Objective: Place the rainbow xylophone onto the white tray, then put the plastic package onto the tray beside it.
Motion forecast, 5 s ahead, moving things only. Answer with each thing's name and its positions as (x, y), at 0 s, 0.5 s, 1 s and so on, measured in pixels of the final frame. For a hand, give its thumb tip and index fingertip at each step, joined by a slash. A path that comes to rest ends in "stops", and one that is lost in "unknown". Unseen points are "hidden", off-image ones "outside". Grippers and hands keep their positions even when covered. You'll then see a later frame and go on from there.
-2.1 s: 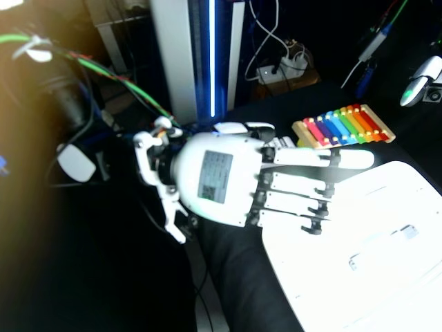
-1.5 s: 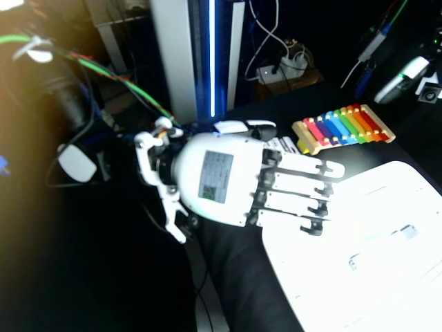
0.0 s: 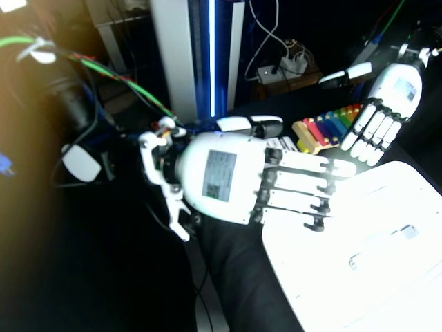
rainbow xylophone: (343, 129) (343, 129) (343, 128) (342, 125) (344, 129) (347, 131) (361, 134) (392, 129) (424, 127) (423, 166) (422, 206)
left robot hand: (282, 124)/(356, 169) (285, 126)/(359, 169) (286, 124)/(361, 167) (287, 124)/(361, 167) (287, 125)/(362, 167) (287, 125)/(362, 167) (287, 127)/(363, 167) (288, 127)/(364, 168) (289, 127)/(365, 168) (290, 128)/(368, 167) (291, 130)/(370, 166)
right robot hand: (320, 83)/(343, 149) (318, 86)/(336, 153) (316, 93)/(331, 157) (315, 101)/(329, 158) (320, 112)/(329, 157) (321, 114)/(330, 154) (332, 115)/(347, 155) (359, 110)/(387, 153) (396, 109)/(435, 147) (389, 148)/(438, 193) (382, 186)/(441, 238)

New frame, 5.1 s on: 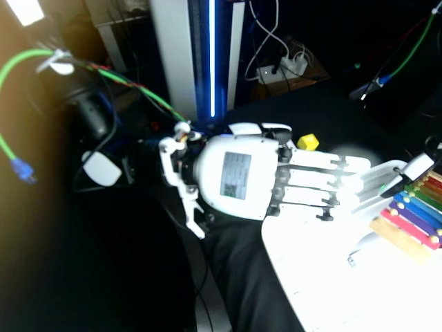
rainbow xylophone: (421, 214) (419, 220) (413, 225) (405, 229) (401, 232) stops
left robot hand: (291, 131)/(370, 165) (292, 123)/(375, 158) (292, 118)/(377, 153) (293, 113)/(381, 150) (286, 104)/(382, 137) (271, 92)/(375, 119) (253, 94)/(348, 130) (244, 94)/(328, 135) (241, 97)/(316, 139) (237, 104)/(306, 145) (234, 110)/(297, 150)
right robot hand: (381, 194)/(441, 248) (377, 202)/(441, 259) (372, 206)/(433, 267) (366, 207)/(422, 278) (366, 197)/(430, 274) (374, 167)/(441, 240) (390, 143)/(441, 209) (395, 130)/(441, 194) (390, 126)/(441, 188) (388, 125)/(441, 185) (386, 125)/(441, 181)

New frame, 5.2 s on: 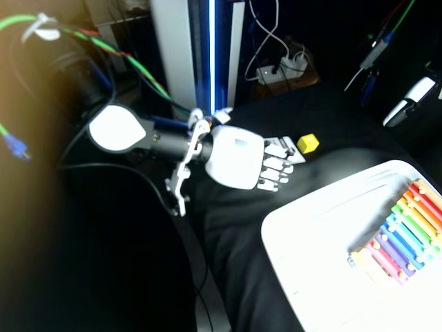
white plastic package: (256, 156) (256, 156) (259, 154) (259, 154) (258, 153) (260, 154) (273, 162) hidden hidden hidden hidden
left robot hand: (232, 113)/(293, 152) (231, 116)/(290, 156) (228, 131)/(294, 160) (233, 137)/(290, 158) (237, 141)/(286, 155) (239, 142)/(288, 155) (251, 147)/(301, 161) (266, 153)/(320, 163) (291, 163)/(348, 170) (325, 180)/(387, 185) (356, 192)/(420, 192)
right robot hand: (385, 124)/(441, 180) (381, 124)/(441, 173) (378, 124)/(441, 174) (376, 124)/(438, 174) (374, 124)/(433, 175) (371, 124)/(430, 175) (370, 124)/(430, 175) (369, 123)/(429, 175) (370, 125)/(431, 177) (373, 128)/(434, 179) (374, 129)/(434, 179)

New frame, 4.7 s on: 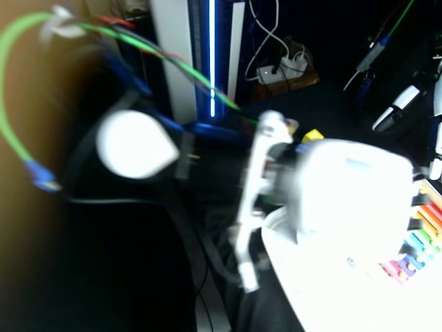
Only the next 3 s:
left robot hand: (345, 192)/(407, 196) (360, 194)/(427, 193) (364, 202)/(441, 205) (388, 207)/(441, 229) (414, 206)/(441, 237) (408, 196)/(441, 225) (394, 183)/(441, 211)
right robot hand: (374, 129)/(434, 179) (374, 130)/(433, 179) (373, 131)/(430, 180) (369, 132)/(424, 182) stops

